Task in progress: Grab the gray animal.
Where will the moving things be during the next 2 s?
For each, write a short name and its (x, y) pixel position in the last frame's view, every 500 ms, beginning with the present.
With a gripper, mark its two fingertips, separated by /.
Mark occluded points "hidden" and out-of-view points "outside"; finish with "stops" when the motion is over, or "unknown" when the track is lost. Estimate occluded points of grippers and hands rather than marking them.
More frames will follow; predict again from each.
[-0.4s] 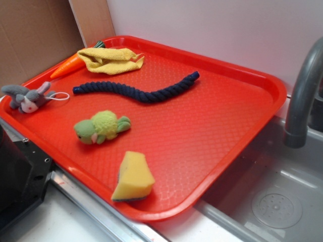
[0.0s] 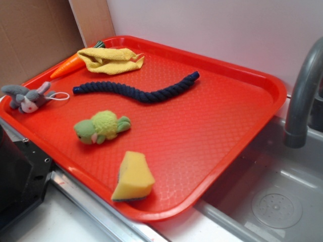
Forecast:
gray plush bunny: (28, 98) (28, 98) (28, 98) (39, 75) (49, 53)
robot's right gripper: outside (28, 43)/(32, 60) (25, 74)/(20, 97) (47, 102)/(42, 119) (64, 63)/(65, 77)

